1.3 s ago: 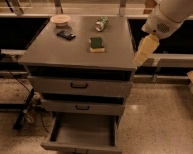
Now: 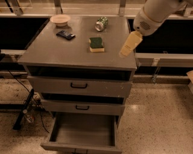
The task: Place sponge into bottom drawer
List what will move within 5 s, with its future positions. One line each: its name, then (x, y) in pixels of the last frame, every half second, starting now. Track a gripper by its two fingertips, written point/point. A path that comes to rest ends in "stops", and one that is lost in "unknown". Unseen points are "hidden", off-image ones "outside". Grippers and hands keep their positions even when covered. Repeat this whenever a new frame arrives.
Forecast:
robot gripper with yellow fingers: (122, 56)/(135, 26) (119, 53)/(133, 24) (116, 50)/(130, 22) (112, 49)/(127, 22) (106, 54)/(122, 27) (102, 58)/(118, 31) (99, 57)/(118, 32) (95, 55)/(119, 33) (93, 51)/(120, 31) (91, 49)/(120, 30) (87, 48)/(116, 32)

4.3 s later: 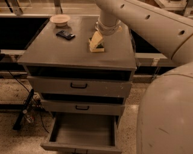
robot gripper with yellow fingers: (92, 49)/(121, 30) (88, 48)/(117, 31) (85, 48)/(113, 33) (83, 47)/(111, 34) (82, 47)/(110, 34) (81, 47)/(109, 34) (81, 47)/(110, 35) (81, 49)/(110, 37) (80, 51)/(108, 40) (79, 52)/(106, 42) (79, 52)/(105, 44)

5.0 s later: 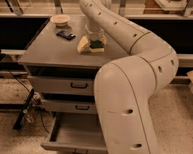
green and yellow sponge: (96, 45) (92, 47) (91, 47) (90, 47) (90, 47) (93, 44) (101, 34) (112, 21) (115, 20) (118, 19) (125, 25)
robot gripper with yellow fingers: (79, 52)/(105, 44) (82, 50)/(100, 45) (84, 49)/(97, 45) (84, 49)/(97, 45) (84, 49)/(97, 45) (87, 46)/(100, 41) (95, 36)/(108, 31) (104, 23)/(118, 19) (107, 22)/(122, 18) (110, 20)/(125, 17) (116, 26)/(132, 23)

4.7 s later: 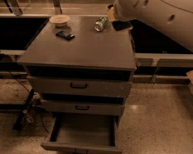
green and yellow sponge: (119, 18) (128, 29) (136, 39) (139, 46) (137, 54) (136, 65) (136, 77) (133, 83) (129, 88) (124, 94) (121, 97)
robot gripper with yellow fingers: (111, 19)/(127, 16) (119, 29)/(134, 26) (127, 39)/(142, 36) (130, 47)/(146, 44) (128, 53)/(144, 51) (127, 64)/(142, 62) (127, 76)/(142, 74) (124, 82)/(139, 80) (121, 87)/(136, 85) (117, 93)/(131, 92) (113, 96)/(127, 94)

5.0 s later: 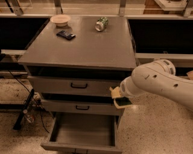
green and yellow sponge: (121, 97) (117, 100) (115, 103) (114, 108) (114, 117) (112, 120) (111, 123) (109, 125) (109, 128) (109, 131) (108, 132)
robot gripper with yellow fingers: (113, 96)/(127, 94) (110, 99)/(123, 98) (108, 102)/(121, 101) (107, 106)/(120, 106) (108, 116)/(119, 115) (106, 119)/(118, 119) (104, 122)/(117, 122) (103, 124)/(116, 125) (103, 127)/(115, 128) (102, 129)/(114, 131) (102, 131)/(114, 132)

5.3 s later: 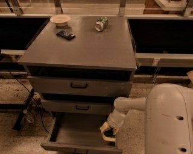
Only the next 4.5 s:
green and yellow sponge: (108, 133) (108, 135) (107, 138) (106, 139) (103, 138) (102, 139) (101, 140) (101, 143) (100, 142) (98, 140)
robot gripper with yellow fingers: (102, 131)/(114, 133) (102, 134)/(114, 135) (101, 136)/(113, 138) (100, 137)/(112, 139) (97, 136)/(109, 139) (96, 137)/(108, 139) (95, 137)/(106, 140) (96, 140)/(106, 144) (94, 139)/(105, 142) (93, 137)/(103, 142)

